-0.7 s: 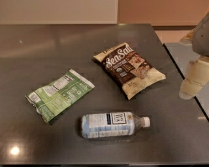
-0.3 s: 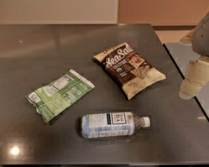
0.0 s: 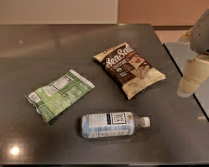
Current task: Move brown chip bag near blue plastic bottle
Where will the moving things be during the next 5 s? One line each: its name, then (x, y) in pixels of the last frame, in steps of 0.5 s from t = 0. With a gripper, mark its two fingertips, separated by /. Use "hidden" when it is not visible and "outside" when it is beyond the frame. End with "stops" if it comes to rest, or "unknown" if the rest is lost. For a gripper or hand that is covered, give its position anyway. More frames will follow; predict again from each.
brown chip bag: (129, 70) (129, 70) (129, 70) (129, 70) (129, 70) (129, 70) (129, 70) (128, 70) (129, 69) (131, 68) (133, 71)
robot gripper: (183, 95)/(180, 40) (170, 89)/(171, 44) (161, 87)/(166, 46) (153, 86)/(163, 49) (146, 85)/(159, 51) (143, 85)/(157, 53) (142, 83)/(152, 60) (143, 78)/(147, 68) (145, 74)/(146, 70) (146, 72)/(146, 68) (149, 73)/(148, 70)

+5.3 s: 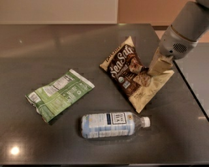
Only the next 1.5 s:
brown chip bag: (135, 74) (138, 78) (140, 81) (142, 83)
robot gripper: (150, 74)/(150, 71) (152, 80)/(152, 77) (154, 84)/(153, 81) (155, 87)/(154, 84)

